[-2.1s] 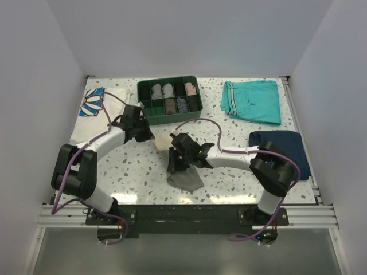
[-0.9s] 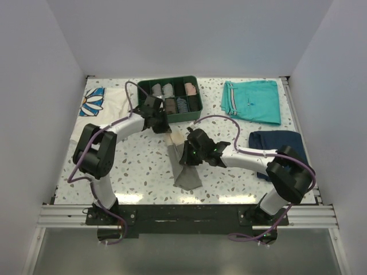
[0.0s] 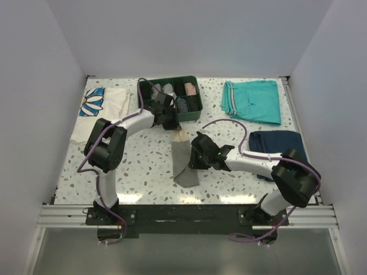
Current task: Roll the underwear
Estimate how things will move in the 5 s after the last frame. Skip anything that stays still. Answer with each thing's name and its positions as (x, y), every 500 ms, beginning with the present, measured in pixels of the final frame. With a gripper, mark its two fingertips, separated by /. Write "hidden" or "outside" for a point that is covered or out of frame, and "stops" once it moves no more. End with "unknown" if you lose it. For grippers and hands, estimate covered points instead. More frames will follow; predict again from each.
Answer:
robot's right gripper: (189, 165)/(194, 165) (187, 156)/(194, 156) (183, 157)/(189, 157) (184, 156)/(190, 157) (182, 157)/(188, 157) (184, 156)/(188, 157) (185, 157)/(185, 157) (183, 157)/(190, 158) (184, 158)/(188, 159) (184, 159)/(189, 160) (186, 161)/(186, 161)

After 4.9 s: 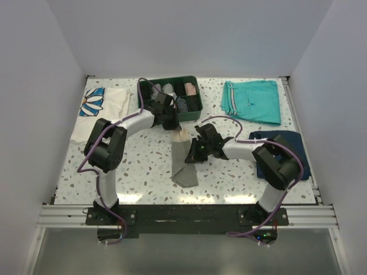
robot's left gripper: (181, 128)/(181, 128) (181, 128)/(181, 128) (181, 128)/(181, 128) (181, 128)/(181, 128) (181, 128)/(181, 128) (181, 128)/(181, 128) (181, 127)/(181, 127) (185, 124)/(185, 124) (187, 128)/(187, 128) (187, 127)/(191, 126) (183, 118)/(190, 118)
robot's right gripper: (186, 161)/(186, 161) (183, 158)/(183, 158) (183, 158)/(186, 158) (183, 161)/(187, 161) (183, 161)/(183, 161) (180, 159)/(180, 159) (179, 155)/(179, 155) (186, 158)/(186, 158) (188, 161)/(188, 161) (186, 160)/(191, 162) (198, 151)/(198, 151)

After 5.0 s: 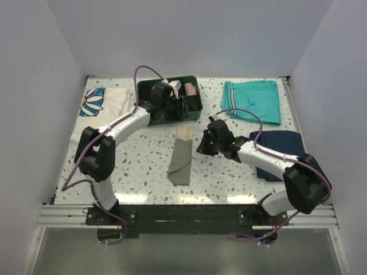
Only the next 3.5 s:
robot's left gripper: (181, 119)/(189, 118) (172, 149)/(175, 149) (179, 150)/(181, 150) (180, 153)/(182, 153) (179, 151)/(183, 150) (176, 153)/(180, 153) (177, 162)/(180, 162) (178, 166)/(181, 165)
robot's right gripper: (197, 150)/(197, 150) (190, 138)/(190, 138) (185, 136)/(185, 136) (189, 137)/(189, 137) (190, 134)/(192, 134) (182, 128)/(183, 129) stops

